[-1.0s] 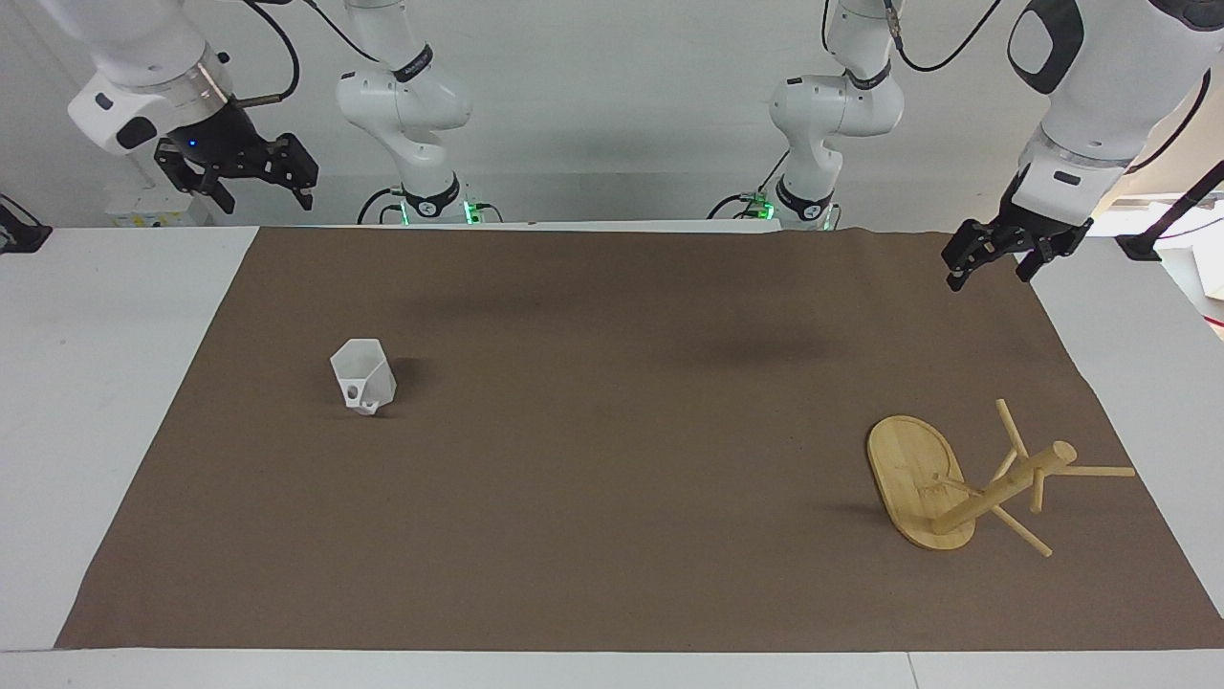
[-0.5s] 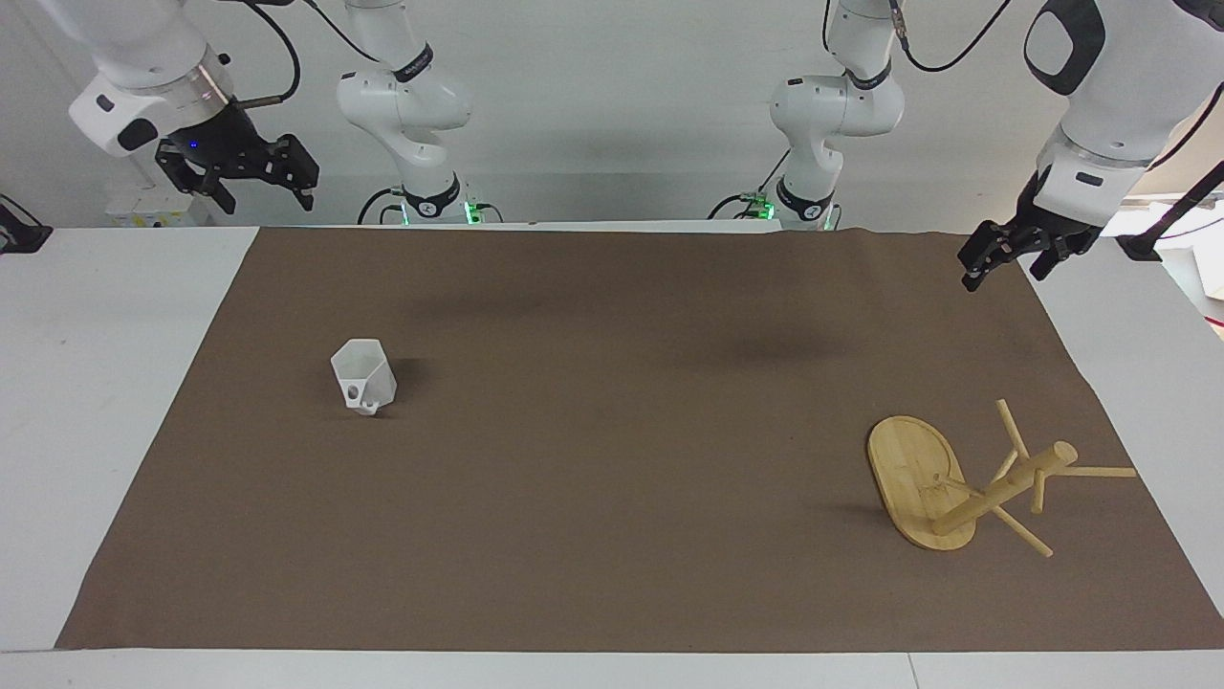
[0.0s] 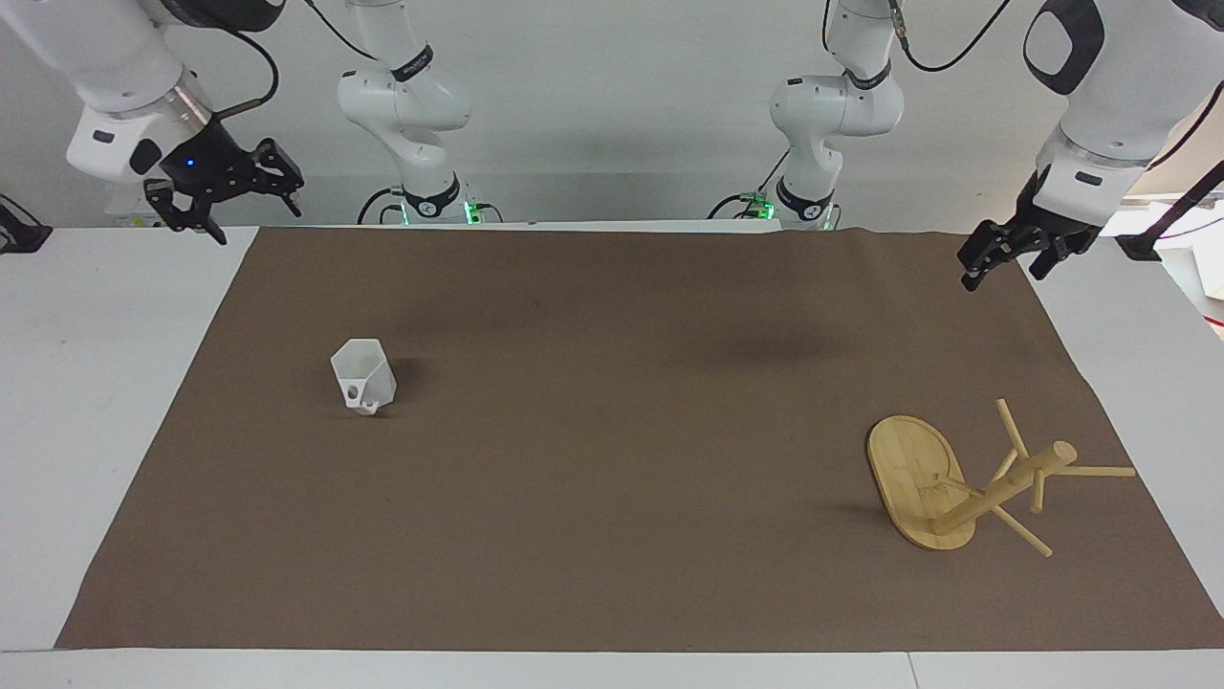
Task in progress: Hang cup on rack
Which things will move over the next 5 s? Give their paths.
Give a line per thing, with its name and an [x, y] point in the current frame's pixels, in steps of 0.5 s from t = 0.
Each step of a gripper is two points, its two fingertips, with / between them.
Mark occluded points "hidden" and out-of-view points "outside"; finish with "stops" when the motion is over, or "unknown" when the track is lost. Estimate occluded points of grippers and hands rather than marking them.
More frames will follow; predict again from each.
white faceted cup: [363, 375] [363, 375] [363, 375] [363, 375] [363, 375] [363, 375] [363, 375] [409, 372] [537, 367] [611, 353] [632, 348]
robot's left gripper: [974, 284]/[1037, 273] [974, 284]/[1037, 273] [974, 284]/[1037, 273] [974, 284]/[1037, 273] [973, 284]/[1036, 273] [972, 284]/[1036, 273] [971, 284]/[1035, 273] [964, 284]/[1027, 273] [904, 303]/[966, 295] [705, 296]/[763, 290] [621, 321]/[675, 313]
robot's right gripper: [225, 240]/[294, 214] [206, 313]/[248, 262] [248, 395]/[271, 343] [313, 398]/[328, 351] [347, 400]/[359, 355] [360, 403]/[371, 359] [376, 401]/[384, 358] [418, 397]/[421, 361] [558, 397]/[559, 355] [627, 382]/[630, 340] [639, 376]/[643, 334]

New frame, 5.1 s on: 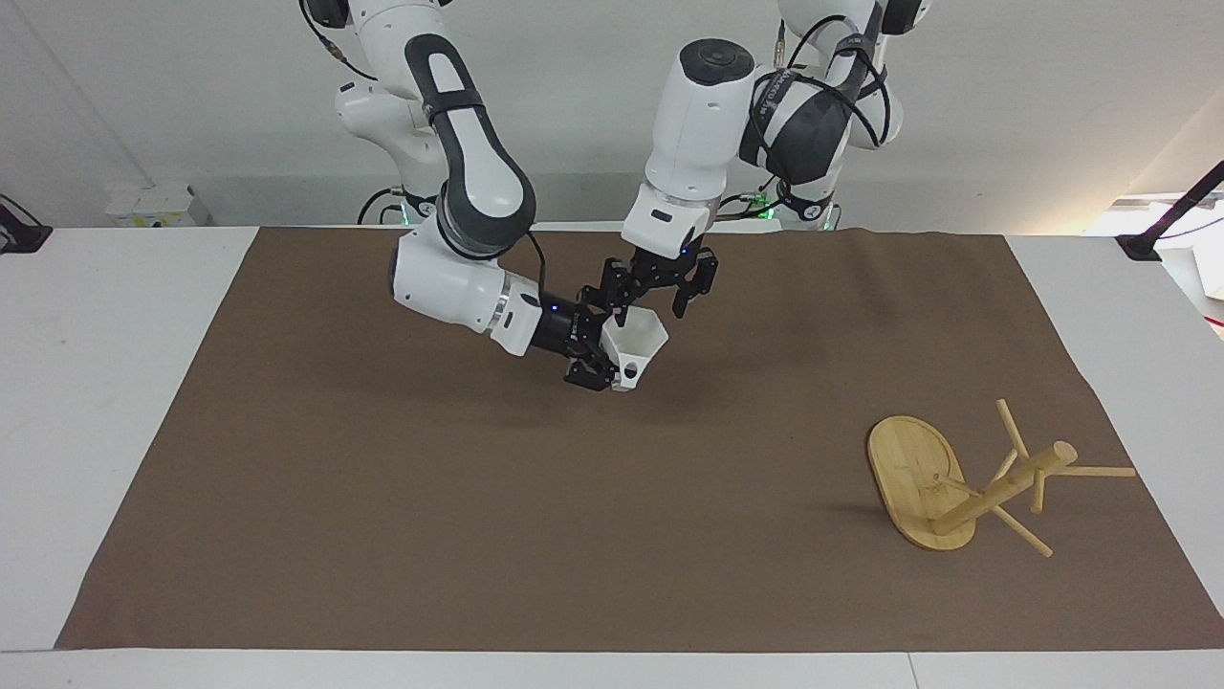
white faceted cup: [633, 348] [633, 348] [632, 350] [643, 367] [671, 395] [781, 451] [857, 475] [892, 484] [898, 483] [917, 486] [936, 494]
robot's left gripper: [623, 324]/[676, 315] [634, 337]/[662, 333] [646, 340]/[653, 339] [659, 351]/[662, 351] [687, 380]/[690, 379] [794, 435]/[795, 434] [870, 464]/[871, 463] [889, 467]/[890, 466] [895, 464]/[895, 464] [913, 465]/[913, 464] [945, 469]/[948, 456]
robot's right gripper: [639, 376]/[643, 334] [639, 376]/[643, 334] [638, 378]/[643, 334] [619, 379]/[626, 325] [467, 387]/[475, 332] [277, 378]/[309, 325] [222, 332]/[274, 284] [222, 332]/[274, 284] [220, 314]/[277, 270] [246, 317]/[297, 269] [226, 262]/[294, 243]

